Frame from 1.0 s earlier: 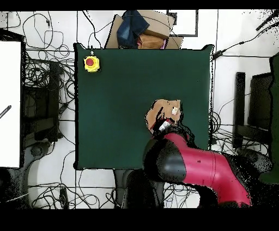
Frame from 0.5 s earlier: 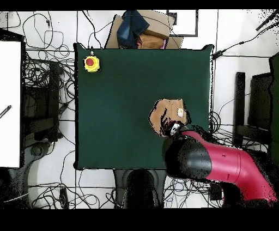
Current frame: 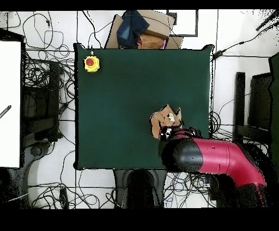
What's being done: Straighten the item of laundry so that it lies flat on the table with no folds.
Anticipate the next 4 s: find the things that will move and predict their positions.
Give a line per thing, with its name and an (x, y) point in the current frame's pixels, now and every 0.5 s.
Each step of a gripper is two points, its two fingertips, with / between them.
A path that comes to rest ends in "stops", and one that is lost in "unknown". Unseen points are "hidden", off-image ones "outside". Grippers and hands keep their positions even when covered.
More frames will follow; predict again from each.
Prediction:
tan cloth with white label: (166, 123) (164, 126) (162, 125) (162, 122) (158, 129) (164, 120) (160, 111) (162, 113) (160, 123)
robot gripper: (171, 132)/(174, 131) (165, 131)/(168, 131) (162, 131)/(165, 130) (166, 132)/(169, 131) (169, 137)/(172, 137) (169, 134)/(172, 133) (167, 124)/(170, 124) (160, 120)/(163, 120) (165, 137)/(168, 136)

